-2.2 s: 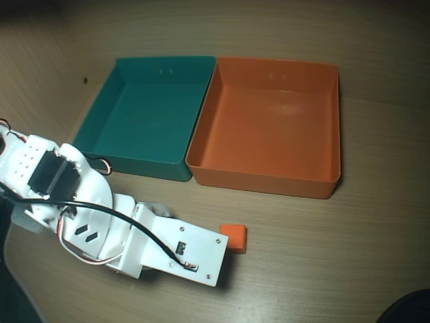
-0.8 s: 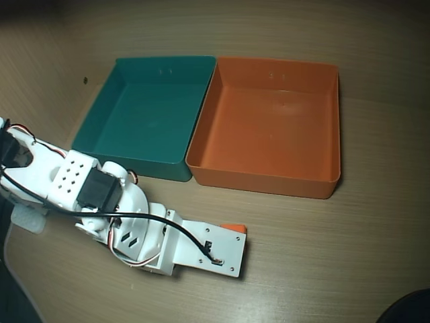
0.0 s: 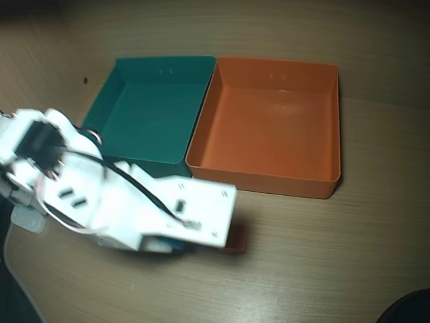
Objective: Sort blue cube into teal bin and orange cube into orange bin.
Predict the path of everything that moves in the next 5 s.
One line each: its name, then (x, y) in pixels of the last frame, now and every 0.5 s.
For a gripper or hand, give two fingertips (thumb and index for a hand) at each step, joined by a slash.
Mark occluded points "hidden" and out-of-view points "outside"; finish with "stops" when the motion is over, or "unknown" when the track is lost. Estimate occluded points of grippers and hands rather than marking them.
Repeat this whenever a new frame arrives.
blue cube: (169, 234) (162, 123) (145, 105) (139, 118) (145, 124) (148, 127) (148, 127) hidden (148, 127) stops
gripper: (176, 250)/(183, 230) (182, 115)/(181, 101) (153, 115)/(148, 106) (146, 122)/(139, 111) (145, 121)/(133, 101) (154, 114)/(151, 109) (165, 109)/(165, 108) (206, 177)/(206, 176) (240, 237)/(241, 231) (236, 258)/(238, 217) (234, 264)/(235, 225)

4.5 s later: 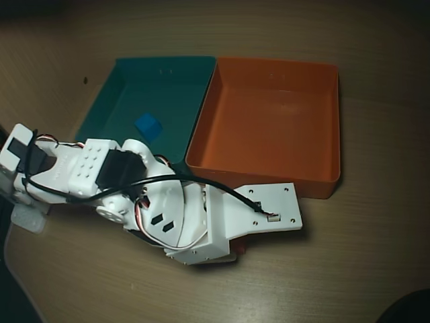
orange cube: (232, 239) (234, 242) (236, 246) (243, 211) (232, 124) (243, 104) (247, 109) (243, 117) (241, 122) stops
gripper: (236, 258)/(238, 217) (234, 264)/(235, 225) (234, 263)/(235, 246) (243, 242)/(243, 223) (235, 135)/(230, 122) (247, 114)/(240, 104) (261, 108)/(255, 96) (260, 107)/(245, 80) (261, 107)/(252, 90) (260, 107)/(259, 106) (236, 120)/(236, 119)

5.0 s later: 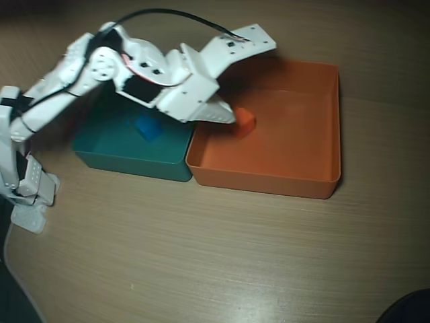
gripper: (236, 120)/(236, 119) (103, 184)/(103, 183) (86, 222)/(87, 221) (86, 229)/(86, 228) stops

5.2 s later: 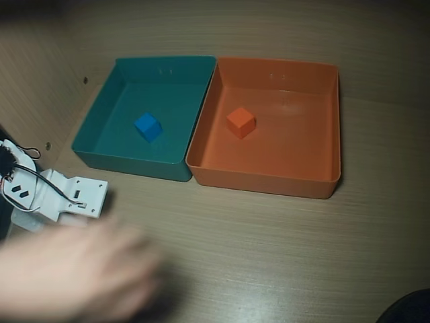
orange cube: (241, 122) (244, 157) (209, 232) (196, 252) (196, 252) (196, 252) (196, 252) (196, 252) (196, 252) (196, 252) hidden
human hand: (124, 242)/(152, 248) (200, 182)/(227, 176) (194, 221)/(218, 217) outside outside outside outside outside outside outside outside
gripper: (86, 229)/(86, 228) (86, 228)/(86, 228) (86, 228)/(86, 228) (86, 228)/(86, 228) (86, 228)/(86, 228) (86, 228)/(86, 228) (75, 215)/(75, 214) (107, 218)/(108, 218) (165, 241)/(174, 212) (189, 269)/(202, 231) (195, 278)/(206, 243)

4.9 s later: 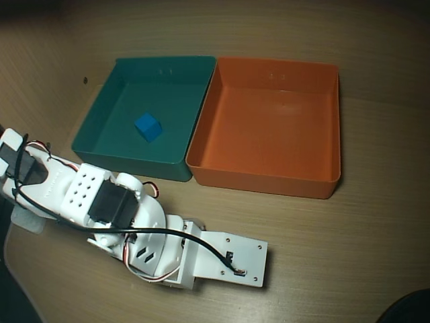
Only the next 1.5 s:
gripper: (195, 277)/(206, 242) (196, 279)/(203, 260) (202, 278)/(207, 260) (222, 183)/(224, 163)

